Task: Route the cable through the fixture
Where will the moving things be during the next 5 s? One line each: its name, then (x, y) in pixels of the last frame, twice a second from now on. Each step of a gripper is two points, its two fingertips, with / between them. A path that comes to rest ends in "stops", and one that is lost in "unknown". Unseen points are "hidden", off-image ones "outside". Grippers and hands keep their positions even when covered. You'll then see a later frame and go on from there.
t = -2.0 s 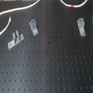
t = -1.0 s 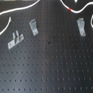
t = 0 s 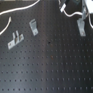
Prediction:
white cable with red mark: (78, 13) (76, 15) (74, 18) (73, 20) (73, 21) (74, 21) (75, 21) (75, 21) (76, 21) (77, 21) (77, 21)
robot gripper: (84, 19)/(83, 17) (80, 21)/(79, 19) (76, 22)/(77, 20) (74, 24)/(75, 22) (72, 24)/(74, 23) (74, 24)/(75, 22) (75, 24)/(76, 22) (74, 24)/(76, 23) (74, 24)/(76, 23) (76, 23)/(78, 22) (76, 23)/(78, 22)

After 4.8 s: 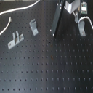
white cable with red mark: (77, 21) (77, 21) (76, 21) (75, 21) (74, 21) (74, 21) (74, 21) (74, 21) (74, 21) (73, 22) (72, 21)
robot gripper: (77, 23)/(78, 22) (76, 23)/(78, 22) (75, 23)/(77, 22) (74, 23)/(76, 22) (73, 24)/(75, 23) (72, 23)/(75, 22) (73, 24)/(74, 22) (73, 24)/(75, 22) (73, 24)/(75, 23) (71, 24)/(73, 22) (70, 24)/(71, 22)

